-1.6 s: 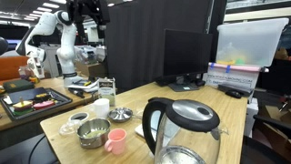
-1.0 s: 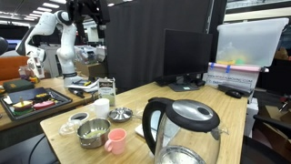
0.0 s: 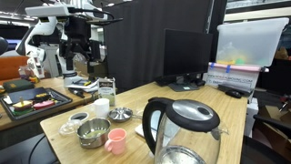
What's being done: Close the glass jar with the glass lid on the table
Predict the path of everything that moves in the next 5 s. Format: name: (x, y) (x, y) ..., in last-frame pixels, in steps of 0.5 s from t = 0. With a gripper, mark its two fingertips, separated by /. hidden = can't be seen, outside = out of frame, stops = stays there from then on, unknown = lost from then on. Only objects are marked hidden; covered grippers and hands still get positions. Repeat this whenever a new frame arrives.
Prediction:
black robot gripper: (69, 70)/(94, 72) (58, 79)/(83, 83) (47, 89)/(73, 94) (39, 98)/(65, 104) (46, 103)/(70, 109) (53, 108)/(74, 115) (58, 113)/(78, 120) (61, 118)/(80, 125) (62, 120)/(79, 126) (62, 122)/(75, 126) (66, 122)/(73, 124)

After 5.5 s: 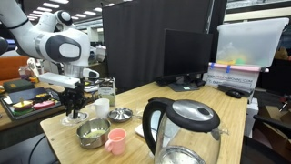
clear glass lid: (72, 120) (83, 103) (94, 86) (103, 81) (112, 82) (122, 84) (132, 86) (134, 88) (143, 92) (147, 94) (148, 95)
black robot gripper: (68, 115)/(75, 118) (79, 99)/(85, 101) (90, 83)/(96, 84) (99, 77)/(105, 78) (107, 79)/(113, 80) (118, 81)/(123, 82) (129, 84)/(134, 85) (131, 86)/(136, 87) (140, 90)/(144, 92) (143, 92)/(147, 93) (145, 92)/(149, 94)

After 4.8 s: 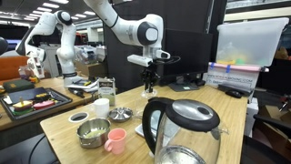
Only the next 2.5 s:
clear glass lid: (149, 94) (147, 96) (146, 97) stops
black robot gripper: (146, 92)/(150, 93) (144, 94)/(148, 95) (143, 95)/(147, 96) (141, 95)/(146, 97) (138, 92)/(147, 97) (138, 82)/(150, 89)

